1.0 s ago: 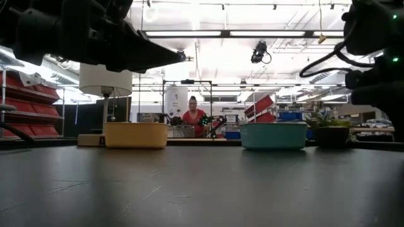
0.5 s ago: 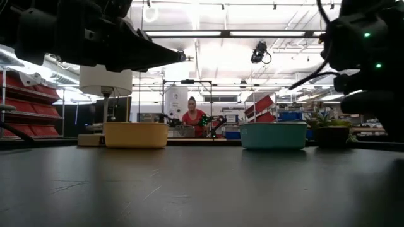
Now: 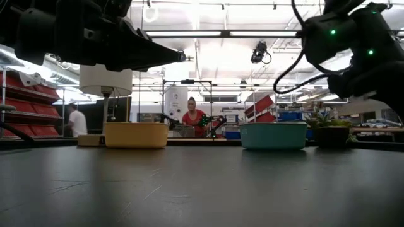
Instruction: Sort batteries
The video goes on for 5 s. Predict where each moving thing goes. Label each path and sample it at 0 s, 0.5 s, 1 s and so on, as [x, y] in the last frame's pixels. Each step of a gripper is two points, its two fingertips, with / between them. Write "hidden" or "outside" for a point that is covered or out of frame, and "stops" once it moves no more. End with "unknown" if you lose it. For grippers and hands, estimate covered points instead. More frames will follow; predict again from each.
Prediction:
left gripper: [181, 59]/[180, 55] [181, 59]/[180, 55] [181, 60]/[179, 57] [181, 61]/[179, 57] [181, 61]/[180, 58] [185, 66]/[184, 62] [187, 73]/[187, 69] [161, 54]/[160, 50] [132, 43]/[131, 39] [114, 42]/[113, 38] [103, 38]/[102, 33]
right gripper: outside outside outside outside outside outside [257, 118]/[254, 115] [263, 83]/[260, 79] [283, 52]/[282, 48] [306, 39]/[307, 33] [313, 44]/[313, 36]

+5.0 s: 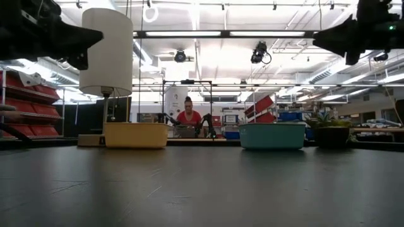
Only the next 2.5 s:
left gripper: [103, 38]/[102, 33] [88, 29]/[86, 24] [100, 28]/[99, 23] stops
right gripper: [313, 44]/[313, 36] [308, 51]/[310, 44] [308, 49]/[311, 40] stops

